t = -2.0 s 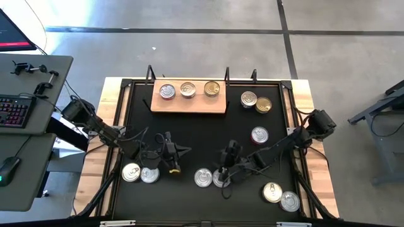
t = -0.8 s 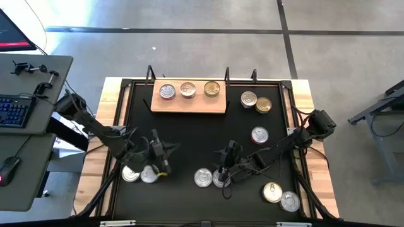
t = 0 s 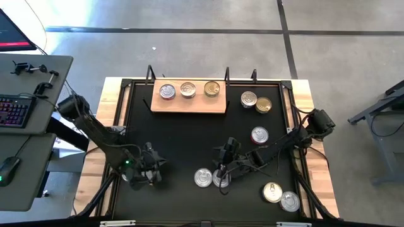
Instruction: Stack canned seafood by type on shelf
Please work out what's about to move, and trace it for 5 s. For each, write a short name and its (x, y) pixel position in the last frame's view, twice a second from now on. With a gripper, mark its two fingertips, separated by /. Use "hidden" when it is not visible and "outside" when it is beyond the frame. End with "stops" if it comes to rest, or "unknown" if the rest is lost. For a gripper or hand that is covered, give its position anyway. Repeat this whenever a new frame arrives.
gold can with green label: (263, 105) (263, 105) (263, 105) (263, 105) hidden hidden (244, 127) (230, 136) (222, 142) (222, 142) (227, 139)
left gripper: (167, 160)/(167, 161) (183, 163)/(183, 164) (186, 160)/(186, 162) (187, 158)/(187, 160) (188, 156)/(188, 158) (189, 157)/(189, 158) (191, 157)/(191, 158) (194, 154)/(194, 157) (198, 149)/(199, 155) (212, 138)/(218, 149) (222, 134)/(228, 145)
right gripper: (213, 148)/(211, 161) (215, 149)/(213, 162) (235, 138)/(233, 151) (254, 117)/(252, 131) (260, 101)/(258, 114) (257, 107)/(257, 120) (242, 122)/(247, 134) (234, 135)/(236, 146) (233, 144)/(230, 157) (239, 154)/(238, 166) (240, 156)/(239, 168)

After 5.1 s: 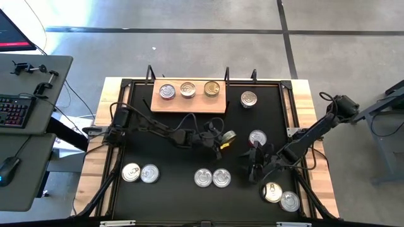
gold can with green label: (228, 138) (225, 140) (222, 143) (205, 138) (200, 137) (201, 137) (202, 134) (202, 129) (203, 135) (204, 141) (205, 147)
left gripper: (223, 133)/(229, 144) (221, 135)/(226, 146) (218, 137)/(223, 147) (202, 136)/(203, 144) (195, 135)/(195, 143) (197, 135)/(197, 143) (198, 134)/(199, 140) (199, 131)/(200, 135) (196, 133)/(197, 138) (193, 135)/(195, 142) (192, 137)/(194, 146)
right gripper: (240, 156)/(239, 168) (239, 157)/(238, 169) (237, 158)/(237, 170) (218, 151)/(217, 162) (208, 144)/(203, 152) (207, 140)/(198, 147) (207, 136)/(198, 142) (208, 131)/(199, 136) (207, 134)/(200, 142) (205, 138)/(201, 147) (204, 141)/(201, 152)

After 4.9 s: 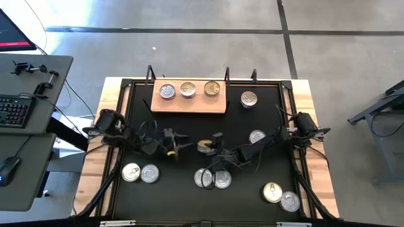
gold can with green label: (205, 146) (203, 148) (202, 149) (203, 147) (208, 123) (211, 101) stops
left gripper: (191, 136)/(193, 144) (197, 139)/(198, 151) (201, 143)/(203, 156) (203, 141)/(204, 152) (206, 118)/(210, 128) (209, 96)/(213, 107) (209, 96)/(213, 107) (210, 96)/(214, 108) (206, 93)/(212, 108) (197, 91)/(203, 105) (193, 97)/(198, 110)
right gripper: (205, 141)/(201, 152) (203, 142)/(201, 154) (202, 144)/(200, 156) (209, 145)/(207, 159) (234, 147)/(233, 162) (237, 152)/(238, 166) (236, 152)/(238, 166) (236, 152)/(237, 166) (235, 152)/(237, 166) (235, 152)/(237, 166) (236, 148)/(235, 161)

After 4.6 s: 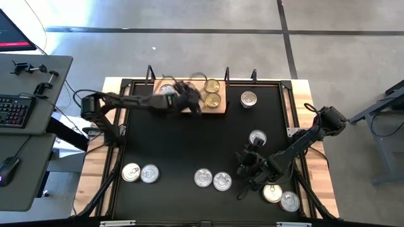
can with pink and blue label: (131, 172) (131, 172) (131, 172) (131, 172) hidden hidden hidden hidden hidden (165, 153) (169, 151)
left gripper: (195, 90)/(201, 105) (193, 98)/(198, 112) (190, 106)/(194, 119) (187, 114)/(190, 126) (171, 130)/(172, 143) (155, 146)/(153, 161) (146, 159)/(143, 174) (152, 158)/(148, 172) (152, 153)/(149, 168) (165, 146)/(168, 160) (167, 145)/(174, 158)
right gripper: (235, 152)/(237, 166) (236, 148)/(235, 160) (236, 143)/(233, 154) (236, 139)/(230, 148) (233, 140)/(228, 148) (230, 141)/(225, 149) (228, 142)/(223, 150) stops

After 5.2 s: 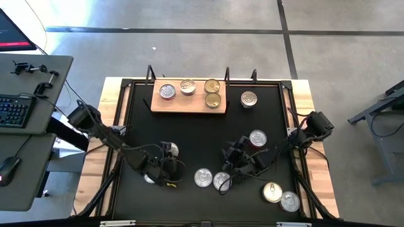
can with pink and blue label: (170, 150) (170, 154) (172, 153) (177, 152) (183, 154) (185, 157) (186, 158) (187, 159) (187, 160) (186, 161) (183, 155)
left gripper: (167, 145)/(175, 157) (167, 148)/(175, 161) (167, 148)/(177, 160) (171, 149)/(181, 160) (177, 151)/(187, 161) (182, 151)/(182, 161) (183, 152)/(181, 163) (182, 153)/(185, 166) (181, 155)/(186, 168) (181, 155)/(185, 169) (178, 149)/(184, 162)
right gripper: (226, 141)/(221, 149) (226, 141)/(221, 149) (226, 141)/(221, 149) (225, 143)/(219, 152) (219, 145)/(214, 155) (208, 144)/(205, 157) (200, 145)/(199, 159) (194, 147)/(193, 162) (190, 150)/(190, 164) stops

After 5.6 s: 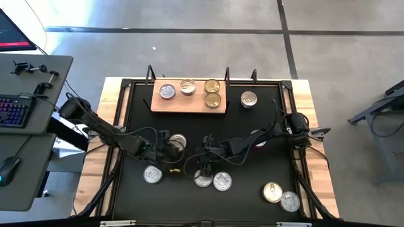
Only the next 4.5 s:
can with pink and blue label: (177, 143) (178, 141) (179, 143) (186, 151) (186, 151) (183, 146) (184, 145) (186, 144) (186, 138) (189, 117)
left gripper: (173, 138)/(182, 149) (173, 138)/(183, 149) (174, 139)/(184, 149) (184, 144)/(186, 157) (184, 144)/(186, 157) (183, 139)/(186, 153) (184, 139)/(189, 151) (185, 139)/(189, 151) (184, 133)/(189, 144) (187, 112)/(191, 123)
right gripper: (193, 151)/(193, 166) (191, 153)/(192, 167) (189, 155)/(189, 169) (186, 145)/(184, 157) (186, 145)/(184, 157) (182, 140)/(181, 152) (182, 139)/(182, 152) (190, 137)/(189, 152) (221, 137)/(218, 151) (230, 143)/(226, 156)

